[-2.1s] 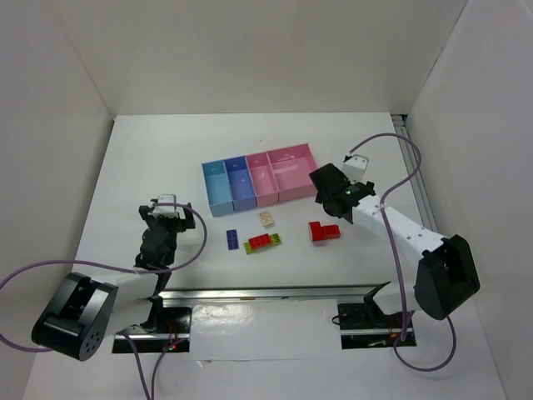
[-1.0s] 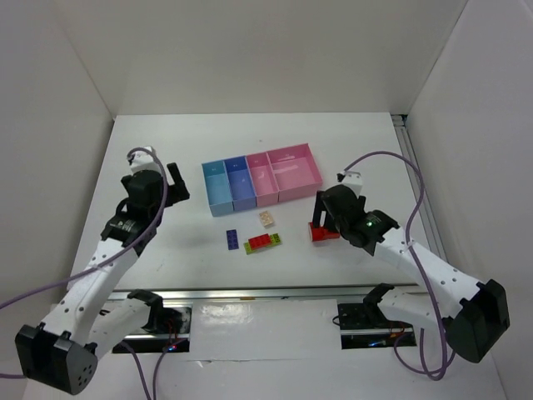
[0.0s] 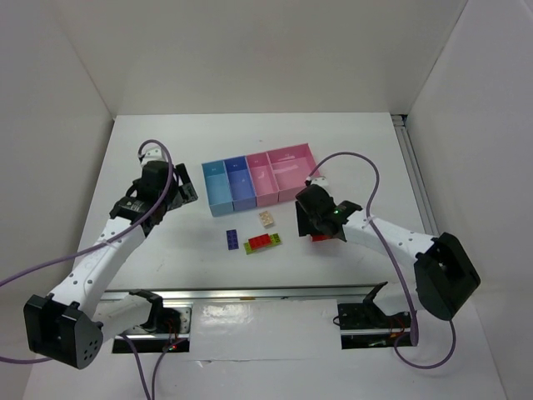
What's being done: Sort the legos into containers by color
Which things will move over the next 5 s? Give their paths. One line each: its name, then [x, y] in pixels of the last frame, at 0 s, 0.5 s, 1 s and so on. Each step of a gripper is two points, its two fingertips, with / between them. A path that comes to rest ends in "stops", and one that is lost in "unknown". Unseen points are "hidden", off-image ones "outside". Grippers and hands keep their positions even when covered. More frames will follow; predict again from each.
red rounded lego with flower print: [331, 232] [331, 232] [314, 214] [293, 193] [297, 191] [301, 192] [303, 193] [304, 193] [307, 187] [308, 171] [299, 165]
small red curved lego: hidden hidden hidden [288, 193] [290, 195] [292, 197] [294, 198] [294, 198] [286, 198] [266, 194] [250, 184]
large red lego block: [317, 236] [316, 236] [302, 217] [297, 204] [298, 206] [299, 207] [301, 206] [302, 208] [295, 209] [276, 205] [260, 198]
small red square lego: hidden hidden hidden [290, 199] [293, 201] [295, 202] [297, 202] [297, 202] [291, 202] [274, 197] [258, 190]
robot's left gripper: [164, 199]/[191, 190] [171, 198]/[197, 190] [202, 179]/[226, 181] [243, 199]/[260, 214] [260, 199]/[276, 218] [284, 198]/[298, 222] [293, 190]/[306, 212] [298, 197]/[304, 206] [284, 198]/[290, 208] [270, 196]/[277, 204] [252, 186]/[260, 192]
robot's right gripper: [303, 229]/[322, 227] [308, 231]/[318, 230] [293, 209]/[303, 208] [293, 191]/[301, 194] [300, 187]/[302, 192] [303, 190]/[304, 195] [304, 187]/[305, 192] [304, 189]/[306, 194] [308, 186]/[309, 191] [310, 151]/[316, 155] [294, 167]/[304, 170]

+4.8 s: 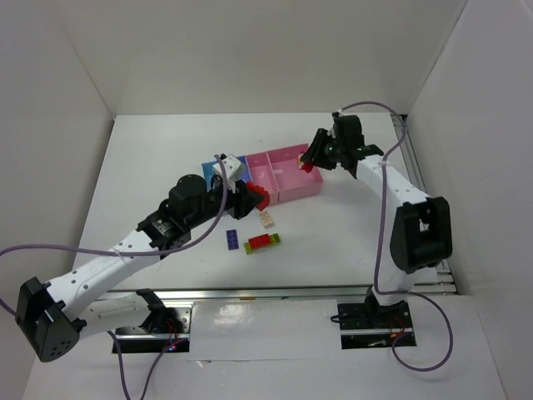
red rounded lego with flower print: [305, 162] [290, 169] [286, 162] stops
small red curved lego: [252, 188] [247, 178] [249, 168] [251, 167] [250, 169] [249, 171] [275, 167] [300, 173] [306, 177] stops
large red lego block: [262, 201] [257, 194] [259, 188] [261, 189] [264, 187] [279, 176] [312, 166] [331, 170] [307, 180] [295, 188] [296, 190]
small red square lego: [260, 193] [255, 185] [258, 178] [260, 178] [264, 176] [280, 167] [319, 157] [339, 161] [319, 171] [300, 176] [297, 179]
robot's left gripper: [255, 189]/[263, 195] [249, 183]/[257, 188] [254, 176]/[257, 177] [257, 176]/[258, 177] [257, 179]/[257, 180] [252, 178]/[252, 178] [278, 152]/[283, 150] [285, 173]/[301, 165] [271, 185]/[278, 184] [289, 195]/[288, 203] [293, 190]/[291, 195]
robot's right gripper: [302, 159]/[310, 162] [288, 158]/[307, 164] [281, 171]/[297, 170] [264, 196]/[271, 189] [258, 192]/[260, 190] [277, 182]/[281, 181] [311, 165]/[319, 169] [338, 170]/[348, 174] [312, 181]/[320, 182] [296, 187]/[300, 184] [294, 191]/[297, 187]

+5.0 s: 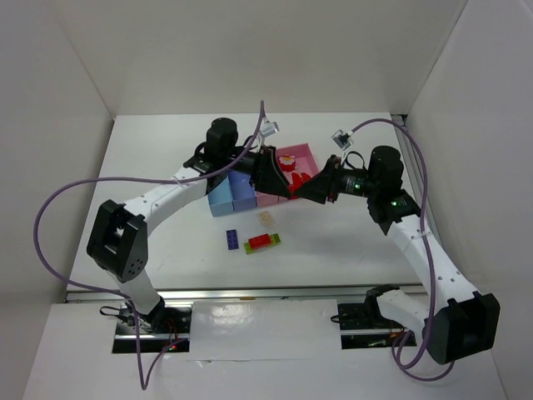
large red lego block: [296, 190] [302, 165] [306, 149] [294, 166] [286, 172] stops
small red square lego: [297, 179] [280, 178] [268, 167] [274, 165] hidden [302, 169] stops
dark blue lego: [232, 239] [232, 239] [232, 239] [232, 239] [232, 239] [232, 239] [232, 239] [232, 239] [232, 239] [233, 226] [221, 200]
robot's left gripper: [293, 191]/[291, 195] [286, 186]/[286, 188] [266, 171]/[269, 170] [269, 161]/[275, 160] [278, 162]/[295, 158] [260, 176]/[280, 175] [219, 233]/[246, 228] [222, 241]/[245, 237] [222, 242]/[239, 237] [225, 237]/[234, 235] [215, 188]/[224, 185]
robot's right gripper: [294, 191]/[297, 187] [296, 180]/[301, 177] [302, 155]/[311, 157] [290, 155]/[310, 158] [320, 145]/[343, 152] [315, 168]/[338, 171] [312, 186]/[335, 188] [314, 191]/[336, 193] [315, 194]/[336, 197] stops

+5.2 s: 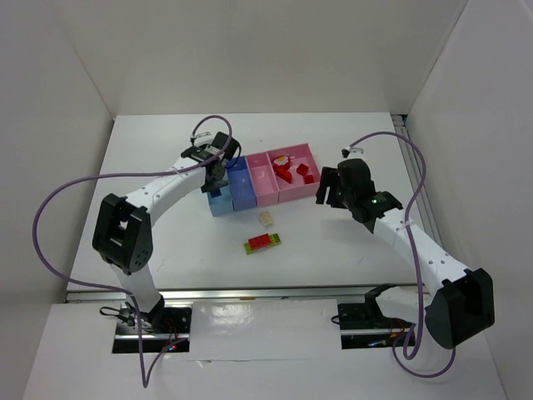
beige lego: [266, 218] [266, 218] [266, 218] hidden hidden hidden [237, 186] hidden [237, 186] stops
robot's left gripper: [209, 188]/[217, 185] [207, 188]/[228, 182] [203, 164]/[226, 156] [193, 172]/[215, 165] [191, 173]/[213, 166] [189, 174]/[212, 167] [177, 177]/[200, 169] [234, 207]/[259, 217] [257, 229]/[275, 246] [255, 235]/[268, 249] [256, 239]/[263, 246]
robot's right gripper: [318, 194]/[339, 197] [311, 197]/[333, 199] [259, 228]/[283, 219] [256, 223]/[275, 216] [263, 216]/[272, 213] [240, 180]/[250, 177] [240, 178]/[254, 173] [305, 189]/[320, 189] [323, 190]/[340, 192] stops

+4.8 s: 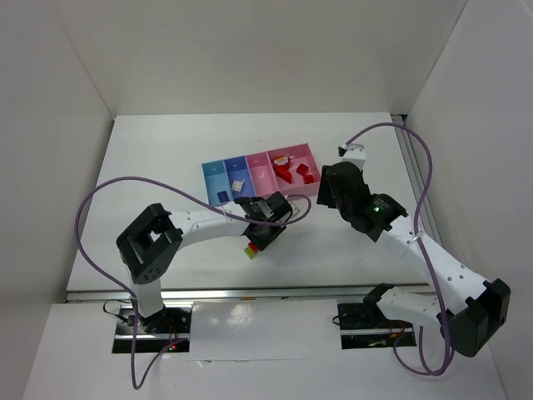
red rectangular lego: [258, 242] [266, 235] [263, 214] [262, 210] [257, 208] [238, 193] [217, 185] [214, 184] [230, 179] [237, 180] [240, 183]
lime green lego: hidden [279, 229] [278, 206] [277, 199] [273, 200] [265, 185] hidden [263, 180] [262, 184] [261, 184] hidden
lime green lego: [251, 251] [258, 246] [262, 229] [262, 225] [258, 223] [242, 206] [224, 197] [220, 196] [236, 193] [242, 195] [245, 197]
robot's left gripper: [256, 239]/[263, 246] [262, 231]/[269, 238] [264, 207]/[267, 212] [265, 207]/[265, 211] [263, 208]/[263, 212] [237, 186]/[241, 189] [210, 184]/[218, 182] [208, 186]/[216, 183] [230, 179]/[236, 178] [241, 180]/[243, 181] [244, 182]/[245, 183]
robot's right gripper: [322, 190]/[340, 191] [315, 191]/[335, 193] [292, 194]/[305, 184] [275, 209]/[278, 196] [268, 206]/[270, 201] [266, 190]/[271, 187] [259, 170]/[268, 169] [256, 170]/[275, 167] [259, 182]/[272, 170] [249, 206]/[253, 192] [243, 200]/[245, 191]

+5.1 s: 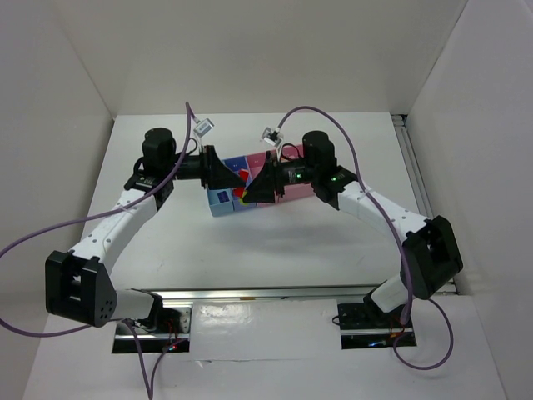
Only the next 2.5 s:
red rectangular lego: [241, 183] [234, 178] [212, 169] [217, 172] [254, 167] [298, 161]
lime green lego: [245, 198] [246, 192] [261, 178] stops
robot's left gripper: [244, 182]/[245, 183] [234, 176]/[236, 177] [209, 169]/[215, 167] [214, 174]/[220, 172] [255, 163]/[263, 162] [288, 149]/[307, 145]
robot's right gripper: [242, 199]/[244, 192] [248, 192]/[251, 189] [260, 174]/[269, 174] [257, 169]/[278, 168] [326, 155]/[350, 163] [340, 160]/[366, 173]

